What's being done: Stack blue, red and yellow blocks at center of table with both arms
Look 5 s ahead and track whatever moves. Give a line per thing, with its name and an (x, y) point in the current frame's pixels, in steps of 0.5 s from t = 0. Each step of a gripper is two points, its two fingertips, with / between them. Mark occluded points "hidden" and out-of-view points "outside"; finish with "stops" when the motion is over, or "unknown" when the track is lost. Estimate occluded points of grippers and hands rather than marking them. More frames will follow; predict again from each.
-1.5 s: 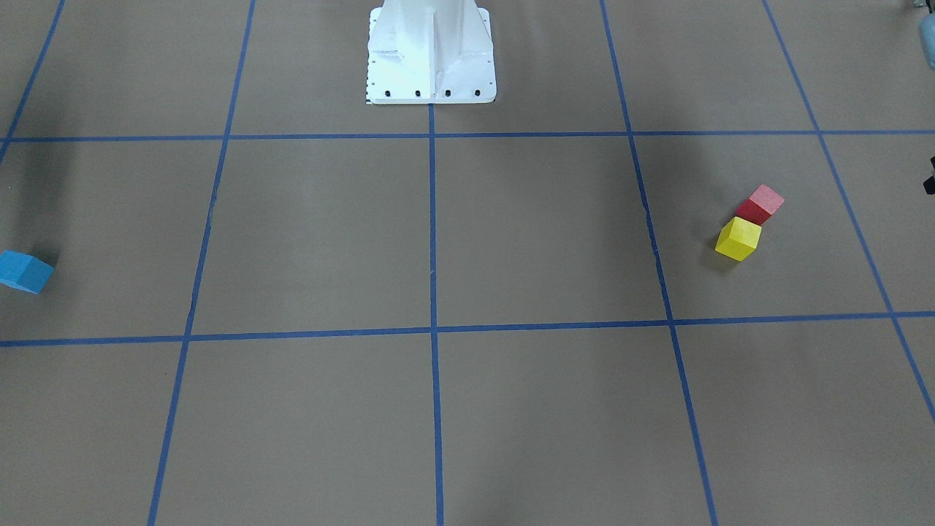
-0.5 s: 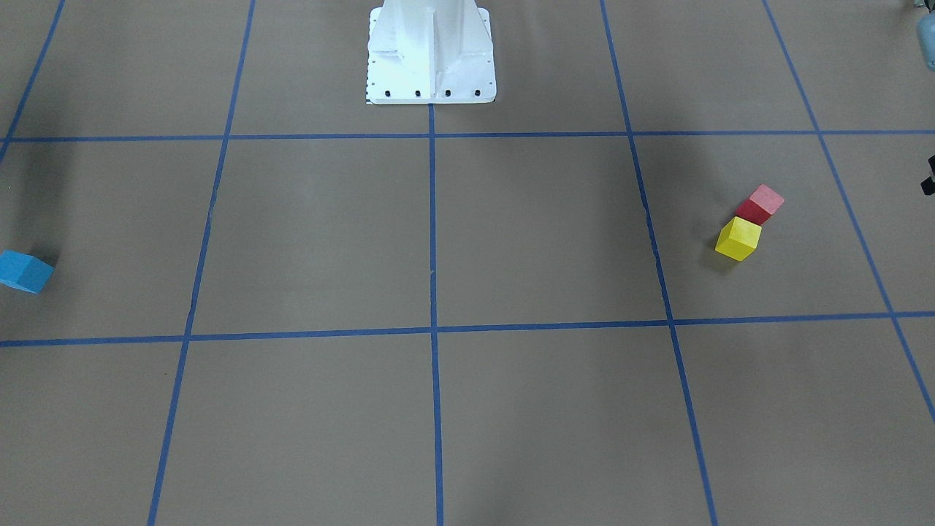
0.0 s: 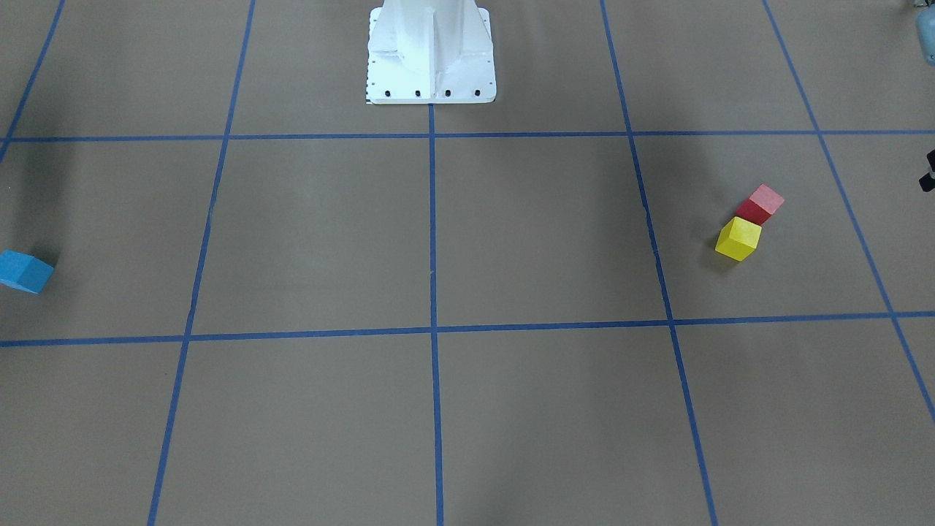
blue block: (23, 272) (23, 272) (23, 272) (23, 272) (23, 272) (23, 272) (23, 272) (23, 272) (38, 274) (122, 285) (221, 288)
robot's right gripper: outside outside outside outside outside outside (38, 272)/outside (41, 277)/outside (35, 278)/(0, 275) (76, 290)/(49, 285) (236, 300)/(209, 296)

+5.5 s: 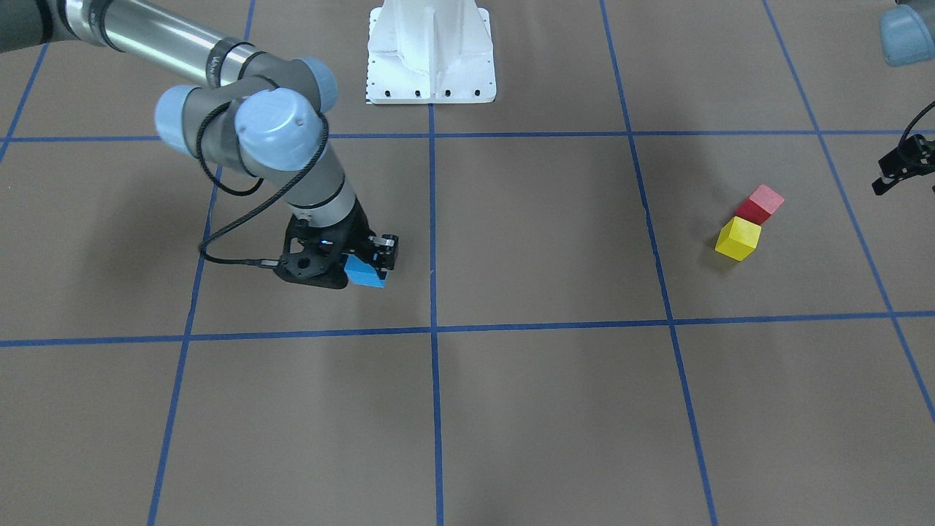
blue block: (367, 269) (407, 261) (432, 256) stops
robot's left gripper: (934, 194)/(879, 191) (931, 196)/(875, 192) (930, 196)/(875, 192) (930, 196)/(875, 192) (930, 196)/(875, 192) (930, 195)/(875, 192) (930, 195)/(875, 192) (930, 195)/(875, 192) (930, 195)/(875, 192) (929, 195)/(874, 192) (891, 198)/(839, 193)
robot's right gripper: (380, 275)/(350, 271) (444, 262)/(414, 259) (445, 260)/(415, 259) (444, 261)/(414, 261) (441, 263)/(412, 263) (441, 264)/(412, 264) (444, 263)/(415, 264) (445, 263)/(416, 264) (446, 264)/(416, 265) (454, 261)/(407, 263) (464, 256)/(412, 259)

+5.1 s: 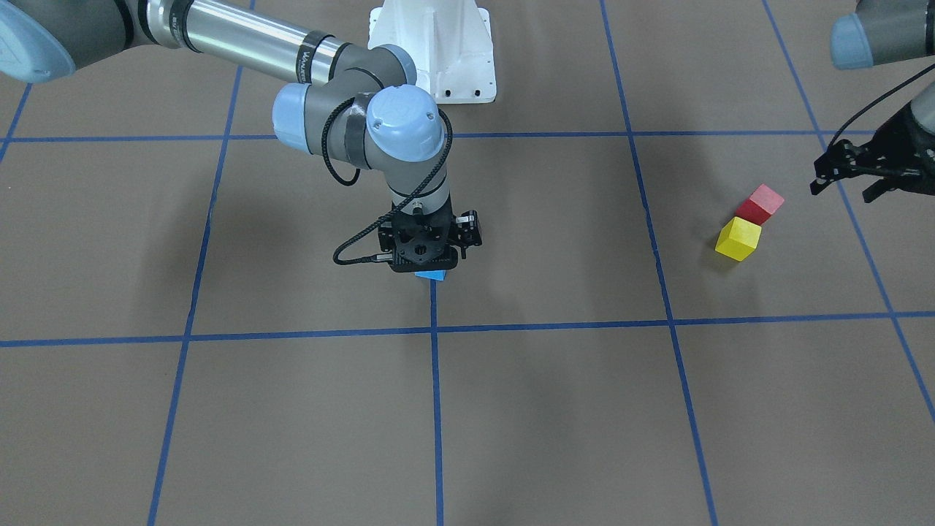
red block: (760, 206) (760, 206) (760, 206) (760, 206) (760, 206) (753, 197) (746, 187) (666, 184) (540, 189) (497, 210) (455, 232)
robot's left gripper: (868, 199)/(818, 192) (820, 196)/(774, 174) (799, 200)/(756, 175) (784, 211)/(742, 185) (781, 220)/(740, 194) (770, 218)/(744, 202) (758, 196)/(731, 185) (639, 178)/(610, 173) (513, 213)/(481, 213) (459, 237)/(427, 237) (447, 246)/(416, 244)
robot's right gripper: (460, 255)/(408, 258) (421, 256)/(368, 259) (388, 260)/(334, 263) (378, 262)/(325, 265) (376, 263)/(323, 265) (375, 263)/(323, 265) (371, 264)/(319, 267) (292, 280)/(240, 285) (149, 285)/(95, 292) (116, 280)/(61, 285) (114, 280)/(59, 284)

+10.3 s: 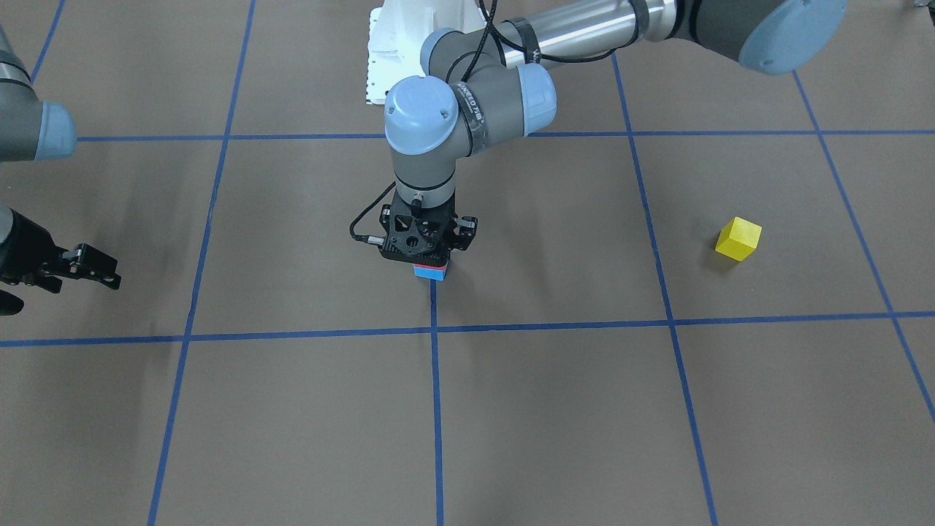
robot's left gripper: (445, 258)/(414, 253) (444, 258)/(414, 253) (444, 258)/(414, 253) (445, 258)/(413, 253) (453, 251)/(400, 241) (533, 206)/(478, 192) (688, 215)/(632, 199) (777, 254)/(725, 235) (784, 251)/(734, 234) (782, 253)/(732, 237) (771, 253)/(723, 235)

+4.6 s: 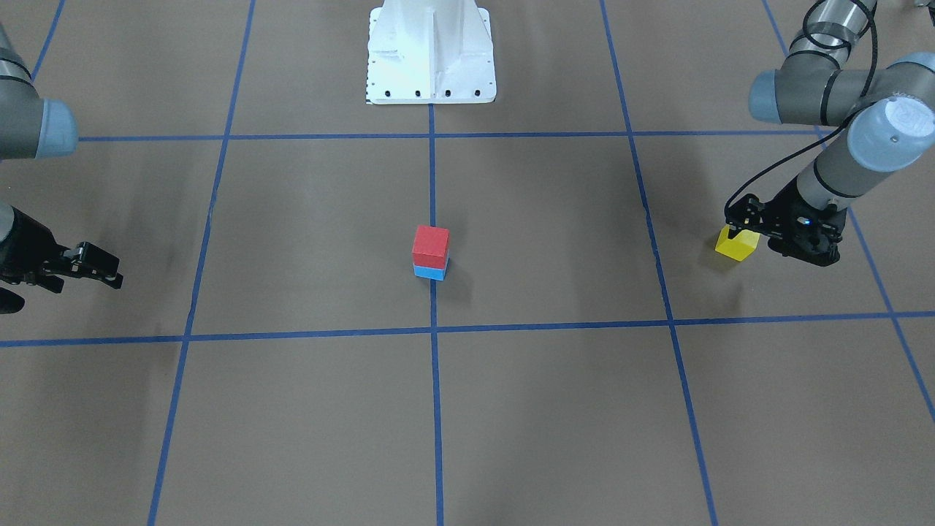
yellow block: (738, 238) (738, 238) (738, 238) (738, 238) (704, 236) (635, 231) (559, 230) (487, 234) (459, 234) (434, 233) (430, 231)
robot's left gripper: (781, 253)/(731, 237) (769, 252)/(721, 235) (761, 250)/(715, 233) (755, 248)/(715, 233) (747, 244)/(720, 233) (705, 238)/(677, 227) (570, 229)/(538, 220) (489, 241)/(455, 233) (457, 246)/(424, 238) (449, 238)/(417, 231) (445, 235)/(413, 229)

